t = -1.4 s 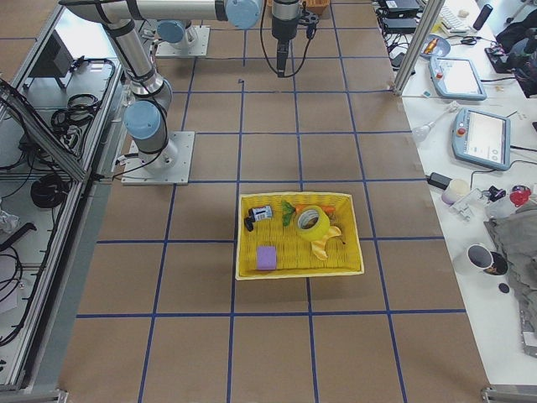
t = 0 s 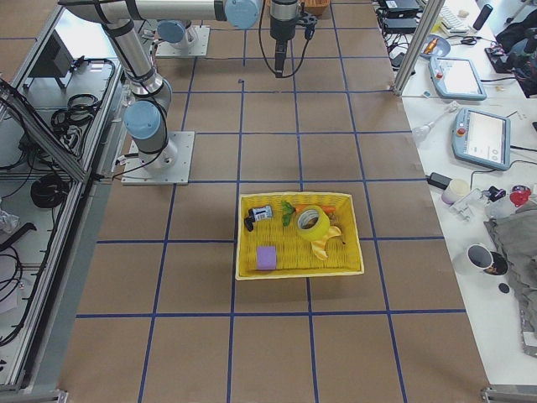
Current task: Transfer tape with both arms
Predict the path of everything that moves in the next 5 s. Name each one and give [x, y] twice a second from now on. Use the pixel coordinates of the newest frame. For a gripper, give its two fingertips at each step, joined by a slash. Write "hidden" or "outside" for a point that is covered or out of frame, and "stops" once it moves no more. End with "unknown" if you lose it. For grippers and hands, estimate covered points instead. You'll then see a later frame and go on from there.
robot's right gripper: [281, 61]/[279, 77] [281, 62]/[279, 77] [281, 63]/[279, 79] [281, 64]/[279, 79] [281, 65]/[279, 80] [283, 68]/[281, 84] [285, 91]/[288, 110] [287, 158]/[297, 181] [301, 213]/[317, 233] [301, 221]/[316, 241] [299, 224]/[313, 245]

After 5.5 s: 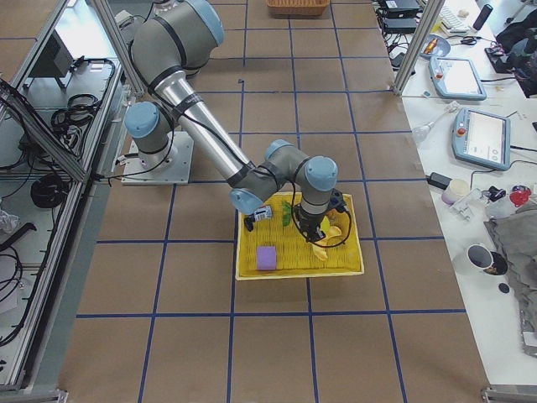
yellow tape roll: [313, 222] [314, 229] [313, 229] [313, 227] [312, 226] [312, 226] [313, 206] [316, 164] [318, 123] [313, 93] [308, 79]
robot's right gripper: [303, 232]/[309, 241] [301, 233]/[302, 235] [300, 230]/[300, 230] [305, 224]/[316, 240] [307, 225]/[321, 245] [310, 232]/[318, 246] [313, 233]/[316, 239] [318, 202]/[321, 207] [322, 131]/[324, 135] [311, 93]/[310, 97] [302, 84]/[300, 87]

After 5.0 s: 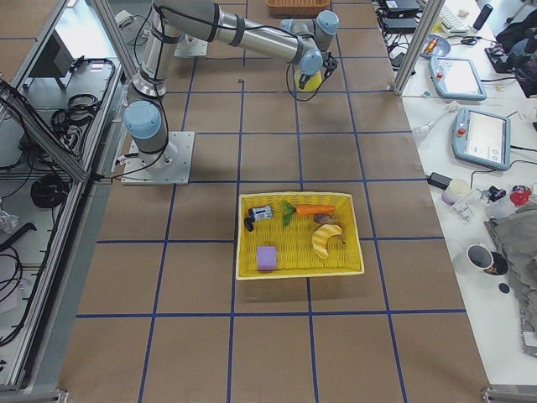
yellow tape roll: [308, 79] [303, 83] [298, 86] [298, 86] [298, 86] [298, 86] [298, 86] [298, 86] [298, 86] [304, 66] [309, 47]
robot's left gripper: outside outside outside outside outside [293, 31]/[296, 42] [292, 62]/[294, 75] [295, 70]/[295, 82] [295, 75]/[295, 85] [302, 69]/[303, 72] [309, 37]/[309, 39]
robot's right gripper: [302, 84]/[300, 88] [295, 84]/[292, 87] [292, 86]/[288, 92] [306, 75]/[297, 87] [314, 73]/[308, 90] [294, 65]/[292, 81] [288, 65]/[287, 81] [287, 64]/[285, 79] stops

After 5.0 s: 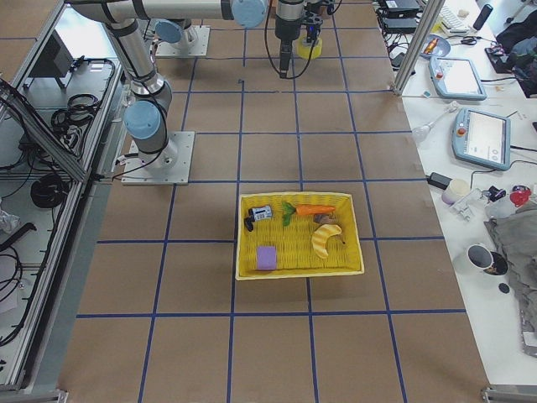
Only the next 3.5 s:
robot's left gripper: [309, 39]/[309, 42] [306, 7]/[305, 9] outside outside outside outside outside/[295, 5] outside

